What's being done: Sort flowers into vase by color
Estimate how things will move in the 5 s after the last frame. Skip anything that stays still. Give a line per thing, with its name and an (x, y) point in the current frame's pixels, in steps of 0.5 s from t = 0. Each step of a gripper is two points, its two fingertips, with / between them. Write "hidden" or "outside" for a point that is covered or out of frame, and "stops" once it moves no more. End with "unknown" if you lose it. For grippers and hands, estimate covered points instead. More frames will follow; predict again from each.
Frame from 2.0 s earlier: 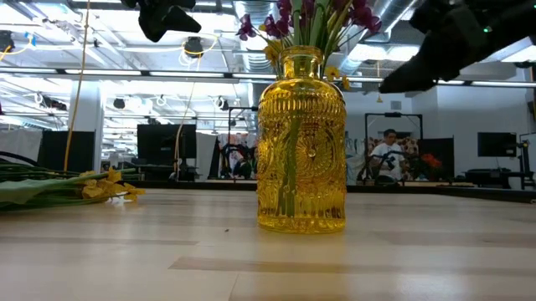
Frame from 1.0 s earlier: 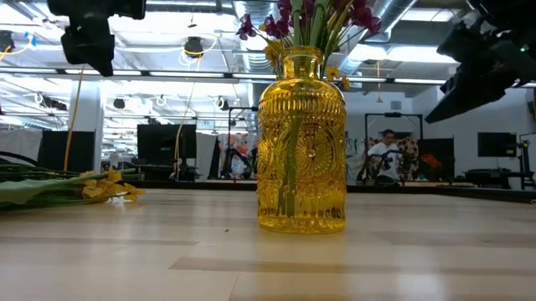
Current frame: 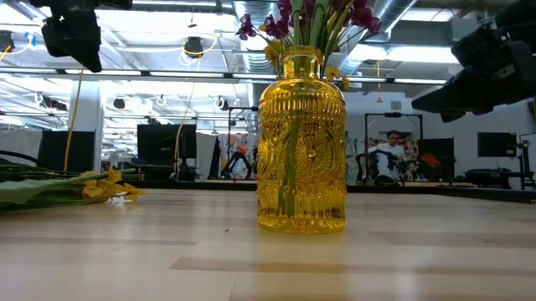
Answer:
purple flower bunch: (29, 174) (29, 174) (29, 174) (28, 174) (29, 162) (34, 131) (38, 100) (54, 86) (77, 82) (100, 78) (110, 78)
green stem with broad leaves: (27, 193) (27, 193) (27, 193) (27, 193) (32, 194) (44, 196) (56, 199) (60, 200) stops
robot's left gripper: (99, 70)/(98, 47) (63, 108)/(60, 93) (6, 142)/outside outside outside outside outside (14, 66)/(14, 66) (57, 67)/(57, 67) (114, 59)/(114, 59) (120, 58)/(119, 58)
robot's right gripper: (413, 102)/(413, 102) (420, 90)/(420, 90) (423, 77)/(423, 78) stops

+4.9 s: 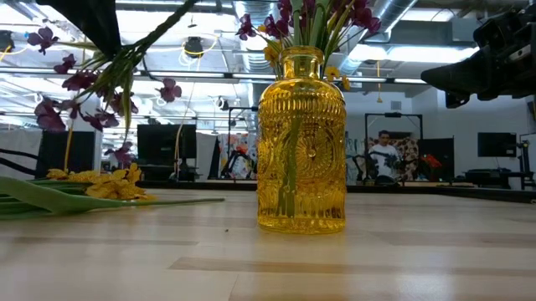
purple flower bunch: (108, 77) (119, 80) (126, 83) (119, 160) (118, 176) (118, 176) (118, 176) (118, 176) (118, 176) (117, 176) (128, 178)
robot's left gripper: (117, 57)/(117, 57) (135, 61)/(135, 61) (141, 66)/(140, 66) (154, 62)/(135, 66) (146, 63)/(146, 57) (124, 57)/(148, 47) (120, 100)/(148, 93) (110, 131)/(139, 127) (117, 162)/(145, 158) (117, 182)/(143, 178) (128, 181)/(152, 178)

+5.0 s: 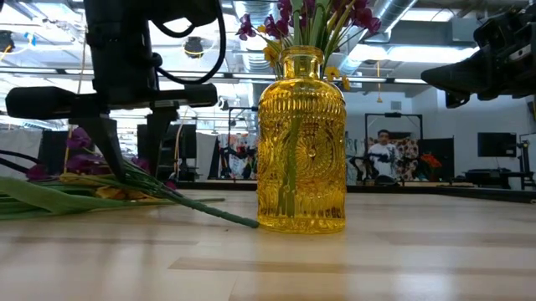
purple flower bunch: (128, 178) (134, 183) (141, 187) (155, 140) (169, 92) (178, 53) (175, 24) (183, 3) (183, 2) (155, 1) (142, 14)
yellow flower bunch: (95, 188) (105, 188) (115, 188) (115, 187) (116, 186) (117, 185) (123, 185) (132, 187) stops
robot's left gripper: (128, 181)/(152, 178) (129, 196)/(141, 195) (134, 192)/(134, 192) (137, 129)/(137, 129) (158, 83)/(158, 83) (169, 44)/(169, 44) (168, 10)/(168, 10) outside outside outside outside

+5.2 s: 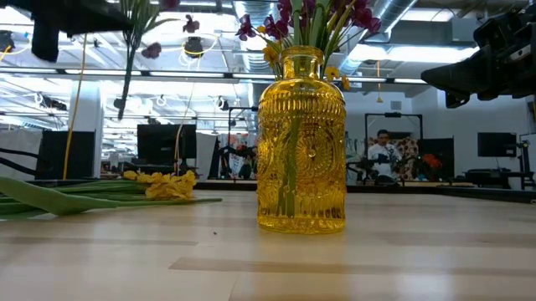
purple flower bunch: (142, 22) (154, 38) (180, 35) (214, 19) (243, 6) (246, 5) (262, 6) (285, 9) (289, 11) (290, 15) (290, 22)
robot's left gripper: (133, 22)/(133, 22) (145, 29)/(145, 29) (168, 33)/(168, 33) outside outside outside outside outside outside (278, 4)/(278, 4) (281, 16)/(281, 16)

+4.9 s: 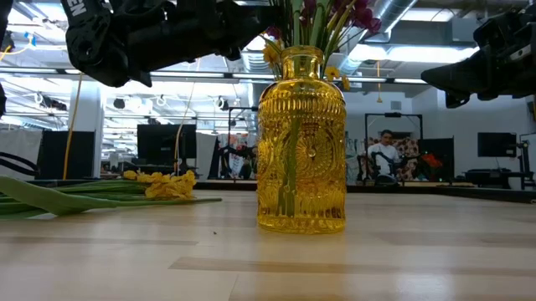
purple flower bunch: (290, 20) (290, 27) (290, 32) (289, 32) (289, 33) (289, 39) (288, 47) (286, 54) (284, 54) stops
robot's left gripper: (281, 12)/(281, 12) (281, 24)/(282, 23) (280, 27)/(282, 23) (280, 39)/(284, 31) (278, 32)/(282, 23) (281, 32)/(281, 31) (284, 49)/(284, 48) (285, 58)/(285, 57) (283, 59)/(287, 52) (274, 55)/(277, 45) (254, 50)/(256, 40)

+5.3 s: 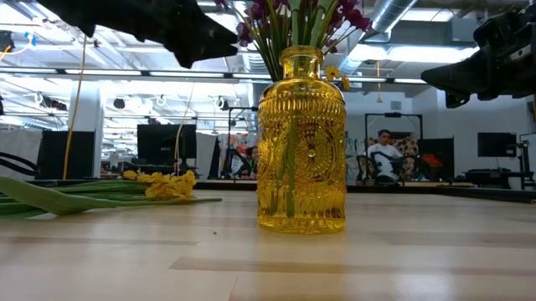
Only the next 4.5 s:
yellow flower bunch: (132, 188) (132, 188) (132, 188) (132, 188) (132, 188) (132, 188) (133, 188) (135, 187) (143, 179) (151, 169)
robot's left gripper: (236, 51)/(237, 41) (191, 74)/(190, 63) (141, 118)/(143, 104) (117, 145)/(115, 134) (113, 172)/(108, 169) (124, 191)/(120, 193) (124, 198)/(124, 200) (126, 199)/(126, 199) (148, 193)/(148, 193) (180, 135)/(180, 135)

